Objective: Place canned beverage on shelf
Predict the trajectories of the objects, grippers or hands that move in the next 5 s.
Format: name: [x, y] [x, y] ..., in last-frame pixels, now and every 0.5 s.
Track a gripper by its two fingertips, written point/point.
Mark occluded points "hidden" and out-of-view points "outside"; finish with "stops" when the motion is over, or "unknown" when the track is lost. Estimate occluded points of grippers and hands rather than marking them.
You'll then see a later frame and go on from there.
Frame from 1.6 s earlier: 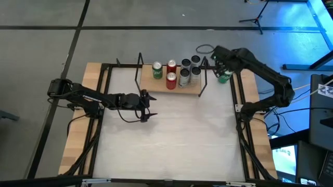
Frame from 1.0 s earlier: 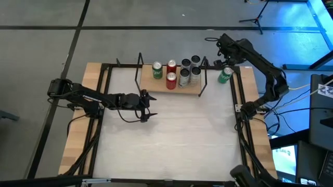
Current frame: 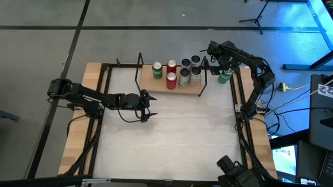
green soda can: [225, 75] [224, 75] [223, 75] [223, 75] [226, 77] [222, 94] [205, 113] [185, 121] [180, 120] stops
robot's left gripper: [157, 100]/[158, 113] [157, 100]/[158, 113] [157, 100]/[158, 113] [157, 100]/[158, 113] [158, 100]/[159, 113] [158, 99]/[159, 113] [159, 102]/[159, 115] [158, 109]/[159, 122] [157, 113]/[159, 126] [158, 113]/[160, 125] [163, 116]/[163, 130]
robot's right gripper: [221, 75]/[232, 70] [220, 79]/[230, 74] [219, 77]/[228, 72] [219, 77]/[227, 72] [223, 80]/[232, 75] [221, 94]/[229, 88] [208, 114]/[212, 105] [186, 125]/[185, 114] [182, 123]/[181, 113] [182, 124]/[181, 111] [194, 124]/[195, 111]

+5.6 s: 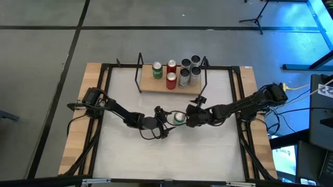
green soda can: [179, 119] [177, 119] [177, 119] [177, 118] [177, 118] [177, 118] [176, 118] [170, 109] [160, 94] [158, 82] [158, 82]
robot's left gripper: [172, 114]/[176, 127] [169, 111]/[174, 123] [169, 115]/[171, 128] [177, 108]/[178, 122] [180, 108]/[181, 121] [179, 110]/[180, 122] [179, 111]/[180, 120] [177, 107]/[178, 116] [162, 90]/[165, 99] [159, 76]/[162, 84] [158, 74]/[161, 82]
robot's right gripper: [185, 113]/[190, 102] [183, 117]/[187, 105] [192, 119]/[196, 107] [196, 129]/[200, 117] [200, 127]/[205, 116] stops

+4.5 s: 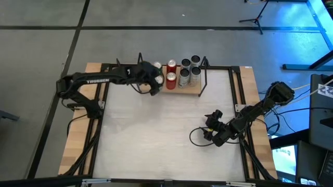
robot's left gripper: [159, 76]/[162, 84] [158, 74]/[161, 82] [158, 74]/[161, 82] [158, 73]/[162, 82] [158, 65]/[162, 76] [154, 93]/[155, 103] [151, 114]/[151, 114] [141, 106]/[141, 107] [136, 106]/[136, 106] [135, 105]/[135, 106] [135, 101]/[135, 102]
robot's right gripper: [199, 127]/[205, 116] [199, 127]/[205, 116] [199, 127]/[205, 116] [199, 127]/[205, 116] [199, 128]/[204, 117] [192, 127]/[195, 116] [197, 114]/[197, 113] [208, 110]/[208, 108] [211, 110]/[211, 108] [210, 115]/[210, 113] [210, 116]/[210, 114]

